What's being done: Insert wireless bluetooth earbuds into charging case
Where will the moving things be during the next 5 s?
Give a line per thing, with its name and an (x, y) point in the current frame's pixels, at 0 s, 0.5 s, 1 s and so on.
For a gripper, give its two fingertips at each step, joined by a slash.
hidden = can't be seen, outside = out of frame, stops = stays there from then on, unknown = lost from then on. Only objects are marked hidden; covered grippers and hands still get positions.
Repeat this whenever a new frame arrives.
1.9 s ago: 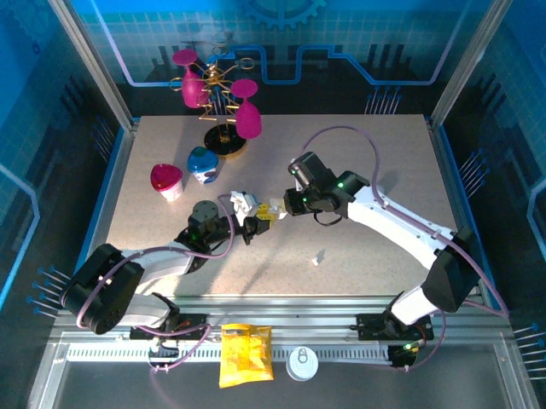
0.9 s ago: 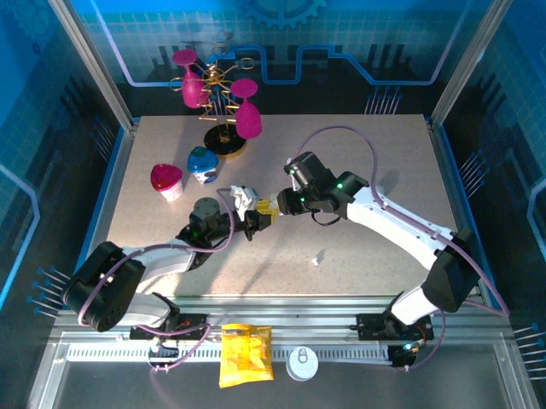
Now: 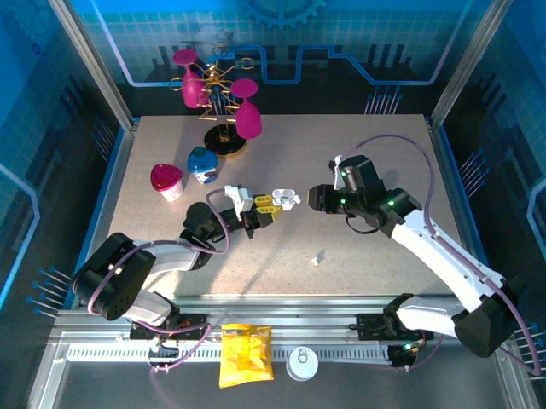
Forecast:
robot's right gripper: (315, 195)/(328, 196) (308, 196)/(319, 197) (303, 200)/(314, 201) (299, 204)/(311, 203) (294, 207)/(309, 205) (297, 201)/(313, 198) (310, 195)/(323, 197) (302, 202)/(313, 202) (295, 206)/(307, 205) (288, 205)/(300, 204) (293, 197)/(308, 195)

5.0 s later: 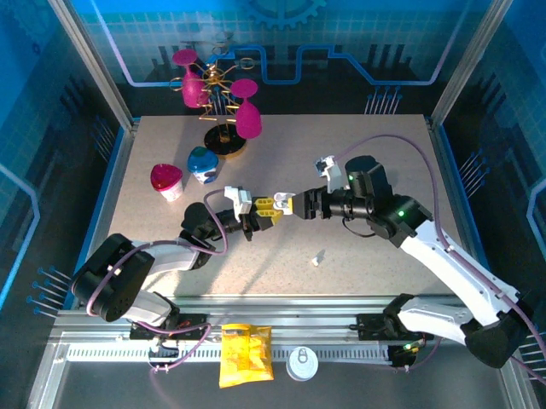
white rectangular charging case: (283, 204) (283, 206) (282, 206) (273, 190) (266, 187) (259, 187) stops
robot's left gripper: (281, 204)/(282, 209) (280, 207)/(281, 212) (278, 203)/(280, 208) (270, 186)/(273, 188) (261, 188)/(265, 189) (259, 181)/(263, 180) (251, 185)/(267, 181) (249, 178)/(273, 179) (267, 186)/(288, 205) (267, 182)/(287, 204) (252, 179)/(273, 198)
robot's right gripper: (293, 197)/(307, 195) (290, 189)/(305, 189) (295, 198)/(310, 195) (294, 208)/(315, 197) (297, 212)/(321, 199) (300, 216)/(324, 202) (309, 207)/(336, 196) (346, 195)/(375, 200) (370, 188)/(390, 193) (375, 197)/(387, 200) (355, 197)/(364, 197)

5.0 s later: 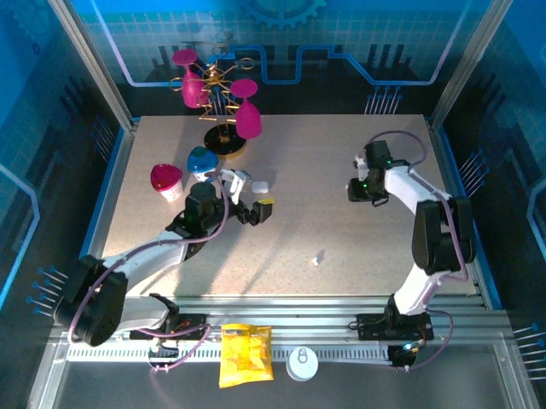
white oval charging case: hidden (297, 207) (281, 208) (274, 216) (272, 219) (272, 220) (272, 221) (273, 221) (276, 219) (276, 215) (282, 211)
robot's left gripper: (252, 179)/(273, 198) (251, 200)/(268, 225) (270, 207)/(275, 237) (271, 214)/(273, 238) (271, 216)/(273, 232) (271, 215)/(273, 231) (272, 217)/(273, 230) (272, 218)/(273, 231) (274, 215)/(275, 227) (275, 212)/(275, 222) (277, 212)/(277, 223)
robot's right gripper: (356, 197)/(365, 197) (302, 215)/(307, 208) (279, 223)/(280, 215) (279, 225)/(279, 217) (282, 228)/(282, 219) (282, 228)/(282, 219) (282, 229)/(282, 220) (283, 230)/(283, 221) (284, 228)/(287, 208) (290, 211)/(298, 191) (295, 203)/(306, 179)

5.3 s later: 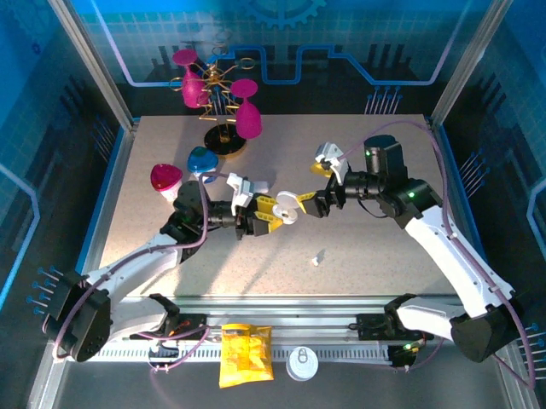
white oval charging case: (286, 209) (288, 204) (285, 202) (282, 200) (279, 199) (280, 201) (280, 202) (278, 202) stops
robot's left gripper: (282, 208)/(282, 219) (284, 202)/(284, 212) (279, 195)/(280, 205) (278, 194)/(279, 204) (276, 199)/(276, 209) (277, 197)/(277, 216) (277, 198)/(277, 216) (277, 197)/(277, 219) (278, 199)/(278, 217) (278, 202)/(278, 214) (279, 199)/(280, 210)
robot's right gripper: (299, 194)/(315, 170) (300, 192)/(315, 166) (303, 192)/(318, 167) (297, 192)/(303, 180) (287, 186)/(287, 186) (288, 187)/(288, 187) (287, 187)/(287, 187) (285, 187)/(285, 187) (282, 188)/(282, 188) (281, 190)/(284, 183) (303, 194)/(319, 169)

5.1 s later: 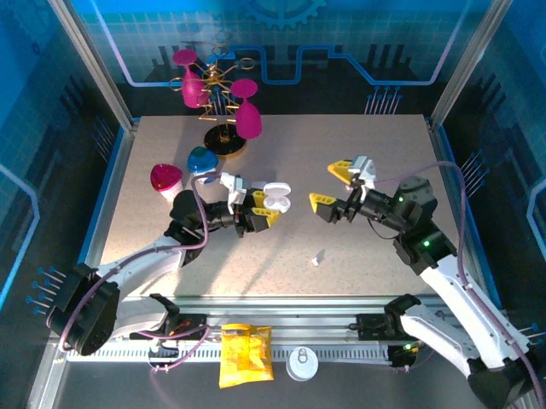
small white earbud: (349, 187) hidden hidden (349, 187) hidden (330, 201) (323, 203) (308, 209) (301, 212) (294, 207) (281, 194)
robot's left gripper: (279, 199)/(280, 211) (279, 200)/(279, 211) (276, 200)/(277, 211) (277, 200)/(278, 212) (277, 200)/(278, 212) (276, 203)/(277, 213) (277, 202)/(278, 212) (275, 204)/(277, 214) (274, 204)/(276, 215) (273, 197)/(277, 208) (273, 189)/(279, 198)
robot's right gripper: (315, 188)/(333, 167) (340, 178)/(362, 176) (349, 186)/(362, 181) (351, 185)/(357, 183) (352, 187)/(355, 186) (341, 190)/(343, 190) (325, 197)/(325, 197) (310, 204)/(310, 204) (304, 207)/(304, 207) (300, 200)/(300, 200) (284, 186)/(284, 186)

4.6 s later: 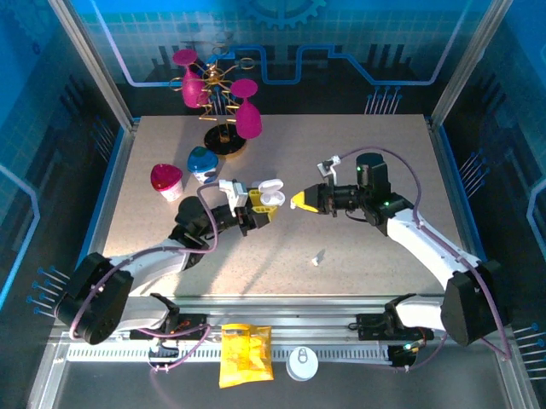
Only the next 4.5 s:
small white earbud: (293, 205) (278, 192) (272, 191) stops
robot's left gripper: (273, 194)/(277, 204) (275, 189)/(280, 199) (277, 184)/(283, 195) (278, 185)/(284, 195) (279, 184)/(284, 194) (279, 185)/(284, 195) (279, 185)/(284, 195) (277, 184)/(283, 194) stops
robot's right gripper: (296, 198)/(296, 198) (283, 184)/(283, 184) (278, 187)/(278, 187) (276, 188)/(276, 188) (277, 184)/(277, 184) (276, 186)/(279, 187) (277, 185)/(284, 186) (303, 185)/(317, 185) (328, 239)/(344, 241) (318, 259)/(327, 260)

